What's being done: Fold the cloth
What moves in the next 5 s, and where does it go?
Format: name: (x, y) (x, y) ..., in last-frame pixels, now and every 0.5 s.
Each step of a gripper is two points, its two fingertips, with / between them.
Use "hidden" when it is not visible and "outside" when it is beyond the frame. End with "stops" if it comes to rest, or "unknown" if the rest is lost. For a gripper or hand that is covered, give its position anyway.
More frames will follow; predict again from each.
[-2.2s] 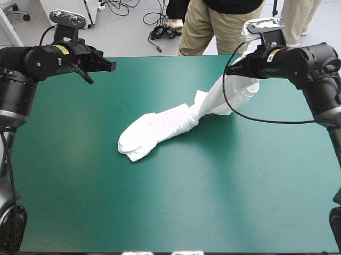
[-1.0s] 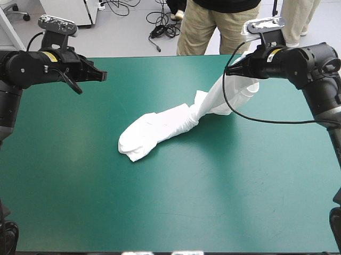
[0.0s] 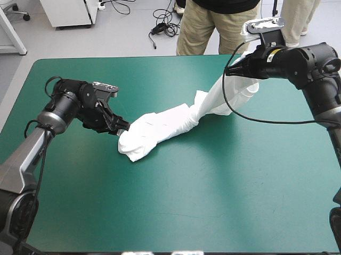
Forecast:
white cloth: (188, 114) (188, 114) (190, 110) (193, 106) (194, 90) (190, 70) (175, 110) (194, 154) (195, 149) (197, 146) (198, 143)
left gripper: (121, 122)/(113, 134) (131, 133)/(124, 144) (126, 120)/(121, 128) (121, 108)/(118, 112) (111, 75)/(109, 78) (86, 28)/(84, 31) (62, 67)/(60, 72) (105, 127)/(104, 130) (124, 119)/(123, 121) (131, 115)/(129, 119) (135, 108)/(125, 122)
right gripper: (242, 59)/(244, 62) (242, 59)/(244, 62) (243, 60)/(244, 63) (243, 62)/(244, 64) (249, 49)/(250, 52) (265, 26)/(266, 31) (271, 67)/(272, 72) (252, 121)/(253, 125) (232, 112)/(234, 114) (224, 107)/(226, 110) (223, 97)/(228, 112)

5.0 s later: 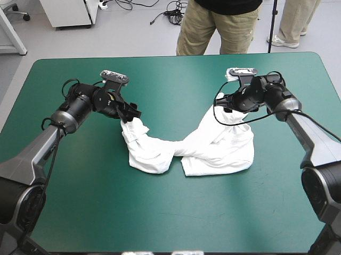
white cloth: (198, 143) (198, 143) (198, 143) (198, 143) (198, 143) (198, 143) (198, 143) (194, 130) (178, 88) (170, 85) (179, 134)
left gripper: (136, 107)/(125, 122) (127, 114)/(115, 131) (119, 120)/(107, 139) (133, 120)/(126, 133) (135, 124)/(131, 131) (132, 127)/(130, 129) (132, 127)/(130, 129) (115, 103)/(113, 105) (70, 45)/(69, 49) (41, 39)/(40, 44) (53, 99)/(51, 103)
right gripper: (223, 97)/(228, 112) (232, 94)/(236, 110) (240, 91)/(245, 109) (241, 91)/(247, 110) (243, 104)/(248, 122) (245, 130)/(250, 143) (246, 151)/(249, 157) (244, 123)/(245, 126) (275, 63)/(276, 68) (301, 53)/(302, 58) (297, 105)/(298, 110)

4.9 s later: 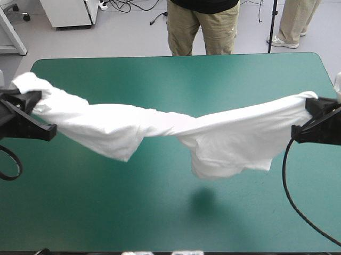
white cloth: (173, 129) (201, 154) (198, 154) (198, 151) (198, 150) stops
left gripper: (40, 94)/(39, 98) (99, 121)/(98, 124) (112, 120)/(110, 122) (113, 117)/(110, 118) (124, 102)/(116, 113) (111, 93)/(104, 110) (111, 98)/(104, 112) (117, 106)/(112, 116) (115, 112)/(112, 114) stops
right gripper: (306, 101)/(307, 106) (261, 122)/(262, 125) (241, 121)/(243, 123) (236, 110)/(238, 113) (233, 104)/(238, 116) (247, 97)/(252, 115) (250, 98)/(255, 117) (248, 101)/(254, 120) (227, 125)/(237, 143) (203, 175)/(214, 190) (202, 195)/(210, 206)

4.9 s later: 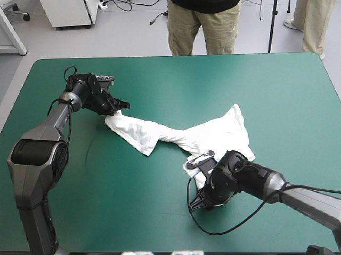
white cloth: (197, 149) (189, 143) (182, 136) (179, 110) (173, 72) (177, 108) (188, 151) (188, 145) (188, 141) stops
left gripper: (115, 112)/(112, 114) (110, 105)/(108, 107) (105, 97)/(103, 99) (91, 71)/(90, 74) (39, 25)/(38, 29) (43, 64)/(42, 68) (88, 122)/(86, 125) (98, 127)/(96, 129) (95, 109)/(88, 122) (79, 105)/(71, 122) (82, 111)/(75, 127)
right gripper: (201, 198)/(209, 209) (208, 179)/(214, 187) (215, 160)/(218, 164) (239, 102)/(241, 106) (281, 34)/(282, 39) (284, 70)/(285, 74) (246, 120)/(247, 123) (231, 118)/(233, 120) (234, 94)/(238, 107) (241, 97)/(247, 116) (240, 107)/(247, 126)

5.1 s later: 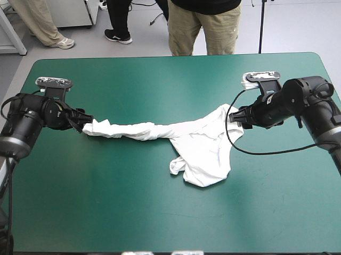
white cloth: (188, 141) (188, 141) (188, 141) (188, 141) (188, 141) (187, 140) (186, 140) (177, 122) (169, 104) (172, 110) (180, 129)
left gripper: (85, 112)/(78, 129) (98, 119)/(92, 132) (100, 125)/(97, 128) (99, 126)/(97, 128) (99, 126)/(97, 128) (96, 125)/(94, 127) (91, 124)/(89, 126) (71, 99)/(69, 102) (41, 75)/(40, 79) (23, 82)/(23, 87) (45, 101)/(44, 105)
right gripper: (240, 109)/(246, 128) (239, 109)/(246, 128) (237, 113)/(244, 132) (207, 151)/(218, 168) (196, 172)/(206, 184) (197, 176)/(204, 183) (202, 175)/(205, 179) (218, 133)/(220, 136) (246, 85)/(247, 89) (272, 89)/(273, 94) (270, 109)/(271, 113)

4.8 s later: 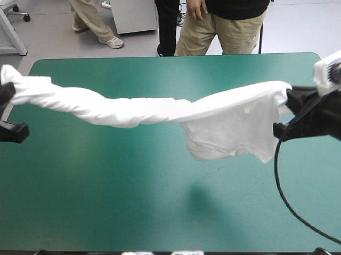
white cloth: (173, 113) (190, 148) (198, 148) (195, 142) (193, 136) stops
left gripper: (13, 86)/(12, 91) (87, 120)/(85, 123) (106, 120)/(104, 123) (103, 112)/(98, 119) (99, 104)/(92, 116) (86, 100)/(78, 114) (87, 104)/(81, 116) (100, 111)/(96, 119) (104, 115)/(101, 118) stops
right gripper: (287, 92)/(288, 97) (247, 130)/(248, 133) (235, 120)/(238, 123) (234, 110)/(237, 117) (232, 99)/(237, 112) (239, 95)/(244, 113) (243, 96)/(248, 115) (242, 96)/(247, 116) (218, 121)/(228, 139) (202, 159)/(213, 173) (199, 176)/(204, 182)

